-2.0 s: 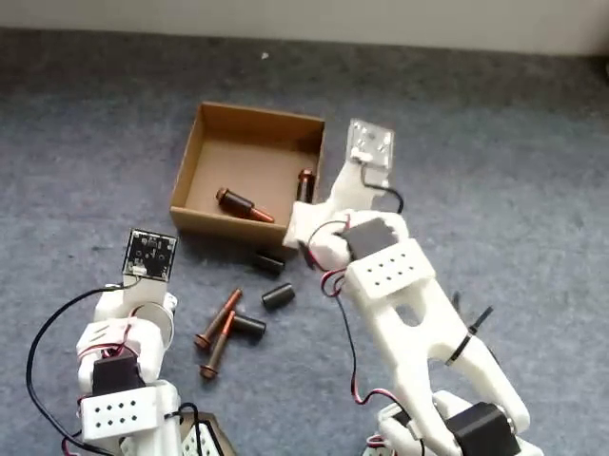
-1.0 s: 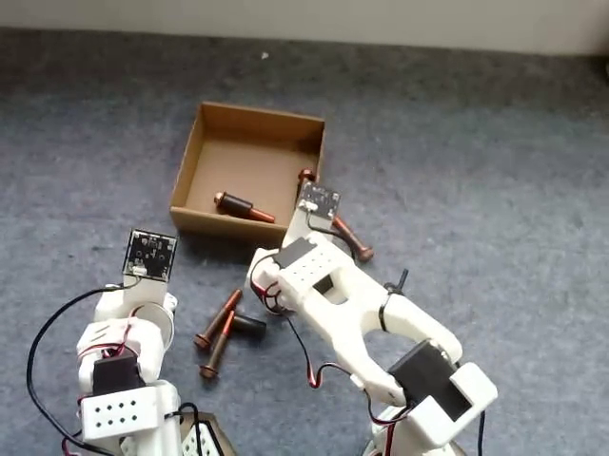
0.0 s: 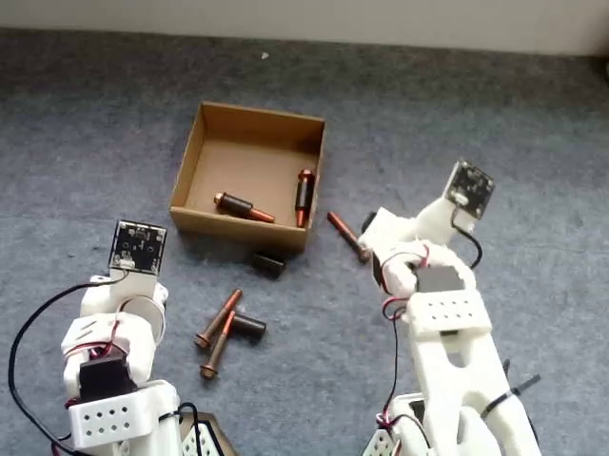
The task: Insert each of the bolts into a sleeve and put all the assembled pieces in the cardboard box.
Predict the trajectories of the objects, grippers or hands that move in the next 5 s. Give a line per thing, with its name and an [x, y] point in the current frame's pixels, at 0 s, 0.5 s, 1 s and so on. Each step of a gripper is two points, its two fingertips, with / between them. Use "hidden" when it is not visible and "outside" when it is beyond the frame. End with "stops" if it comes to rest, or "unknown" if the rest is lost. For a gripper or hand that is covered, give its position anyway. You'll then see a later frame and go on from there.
black sleeve: hidden [413, 208] [448, 209] [481, 216] [486, 217] [499, 210] [499, 210] [499, 210] [499, 210] [515, 205] [498, 204]
left gripper: [140, 289]/[159, 292] [162, 296]/[179, 304] [217, 276]/[233, 288] [300, 219]/[304, 241] [338, 224]/[336, 246] [341, 227]/[335, 249] [348, 231]/[343, 251] [354, 238]/[350, 249] [355, 234]/[354, 244] [355, 193]/[361, 202] [332, 183]/[342, 193]
right gripper: [366, 219]/[380, 225] [406, 202]/[419, 209] [442, 202]/[454, 210] [477, 209]/[487, 216] [481, 210]/[492, 217] [493, 202]/[504, 210] [493, 202]/[504, 210] [493, 202]/[504, 210] [493, 202]/[504, 210] [509, 197]/[521, 203] [491, 194]/[504, 200]

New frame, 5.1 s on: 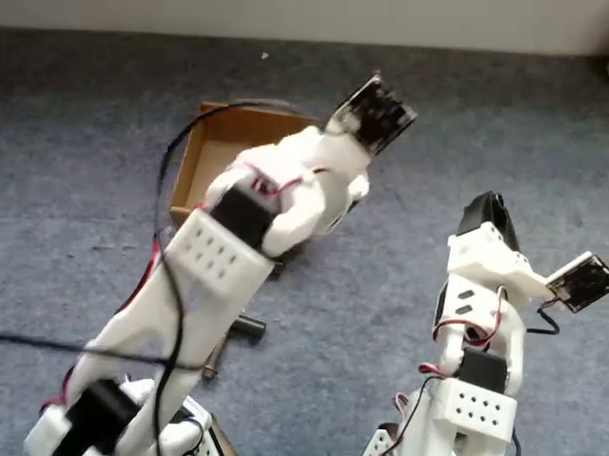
black sleeve: [495, 203] [449, 204] [366, 221] [299, 248] [273, 274] [275, 271] [278, 266] [282, 261] [284, 259] [284, 259] [278, 260]
copper bolt: hidden [279, 192] [235, 191] [217, 194] [241, 207] [261, 220] [262, 225] [265, 230] [269, 236] [264, 231] [265, 231]
left gripper: [327, 180]/[339, 191] [275, 185]/[291, 192] [230, 189]/[249, 189] [211, 195]/[231, 191] [234, 208]/[255, 206] [252, 220]/[275, 221] [253, 223]/[276, 224] [253, 225]/[280, 227] [254, 225]/[289, 229] [243, 220]/[278, 222] [248, 222]/[277, 227]
right gripper: [487, 194]/[501, 199] [439, 194]/[460, 202] [354, 216]/[379, 214] [286, 247]/[310, 235] [260, 274]/[280, 257] [262, 272]/[282, 254] [267, 267]/[285, 249] [270, 262]/[288, 244] [272, 260]/[290, 242] [270, 260]/[290, 242] [265, 263]/[285, 244]

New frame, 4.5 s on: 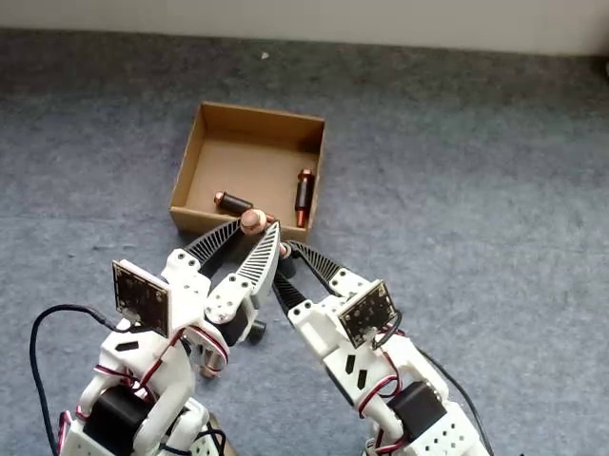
black sleeve: [284, 259] [278, 260] [273, 258] [273, 247] [272, 250] [274, 255] [282, 244] [288, 207] [285, 194] [276, 197] [266, 201]
copper bolt: [264, 231] [265, 231] [267, 233] [271, 236] [271, 242] [274, 251] [284, 241] [289, 203] [284, 191] [271, 195] [259, 199]
left gripper: [243, 220]/[278, 222] [248, 222]/[277, 227] [253, 224]/[278, 232] [258, 224]/[284, 236] [254, 225]/[289, 241] [212, 229]/[257, 245] [144, 238]/[190, 244] [111, 266]/[146, 266] [97, 277]/[128, 276] stops
right gripper: [270, 260]/[290, 242] [265, 263]/[285, 244] [261, 264]/[282, 243] [263, 255]/[286, 233] [262, 255]/[285, 232] [261, 256]/[284, 234] [266, 240]/[291, 224] [272, 202]/[299, 190] [265, 207]/[293, 196] [251, 241]/[279, 228] [237, 274]/[265, 260]

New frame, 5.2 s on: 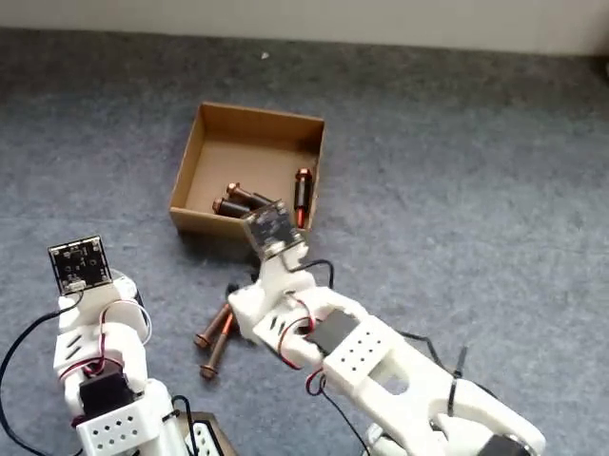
black sleeve: hidden hidden hidden hidden hidden [363, 239] [378, 232] stops
copper bolt: [218, 320] [218, 320] [218, 320] [218, 320] [218, 320] [218, 320] [218, 320] [217, 319] [206, 313] [183, 301] [173, 295]
left gripper: [97, 277]/[128, 276] [97, 277]/[128, 276] [97, 277]/[128, 276] [97, 277]/[128, 276] [97, 277]/[128, 276] [119, 267]/[156, 266] [202, 288]/[232, 299] [216, 300]/[239, 308] [202, 296]/[221, 300] [162, 277]/[188, 274] [113, 265]/[141, 273]
right gripper: [231, 288]/[259, 273] [239, 326]/[259, 303] [241, 333]/[254, 314] [255, 314]/[266, 299] [300, 270]/[316, 262] [350, 238]/[373, 241] [365, 229]/[388, 236] stops

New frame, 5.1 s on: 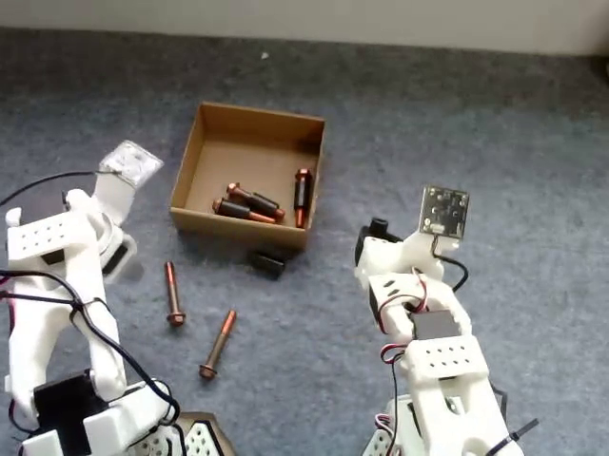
black sleeve: [378, 232] [378, 232] [378, 232] [379, 231] [381, 231] [383, 231] [383, 231] [383, 231] [367, 237] [318, 257] [288, 260]
copper bolt: [173, 295] [173, 295] [173, 295] [201, 283] [228, 270] [250, 259] hidden hidden hidden [237, 187] [258, 208]
left gripper: [102, 263]/[129, 276] [133, 269]/[146, 293] [166, 284]/[171, 302] [196, 274]/[200, 290] [226, 263]/[228, 278] [250, 256]/[251, 270] [250, 261]/[248, 273] [250, 256]/[248, 268] [239, 229]/[252, 237] [231, 183]/[252, 183] [250, 202]/[274, 203]
right gripper: [365, 229]/[388, 236] [365, 229]/[388, 236] [365, 229]/[388, 236] [367, 229]/[390, 235] [369, 228]/[392, 235] [370, 228]/[393, 235] [370, 228]/[393, 235] [370, 228]/[393, 235] [355, 233]/[379, 235] [306, 257]/[329, 249] [275, 262]/[298, 249]

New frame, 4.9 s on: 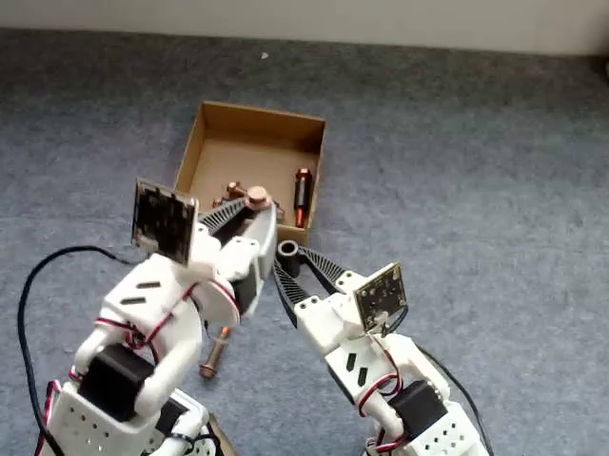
black sleeve: [289, 258] [283, 265] [284, 264] [285, 263] [286, 262] [289, 260] [303, 249] [314, 227] [299, 210] [286, 197] [286, 196]
copper bolt: [256, 206] [268, 215] [274, 223] [279, 232] [280, 237] [289, 254] [303, 243] [314, 221] [299, 207] [286, 196] [286, 195]
left gripper: [248, 200]/[272, 201] [259, 206]/[283, 209] [263, 216]/[295, 224] [268, 225]/[308, 238] [254, 227]/[299, 243] [192, 220]/[239, 227] [123, 248]/[167, 245] [135, 263]/[167, 265] [132, 264]/[164, 266] stops
right gripper: [276, 260]/[300, 248] [270, 269]/[290, 253] [271, 267]/[293, 252] [272, 265]/[297, 251] [272, 264]/[298, 251] [274, 260]/[302, 249] [288, 247]/[315, 239] [299, 225]/[326, 219] [284, 209]/[312, 203] [272, 202]/[299, 193] [270, 228]/[293, 215]

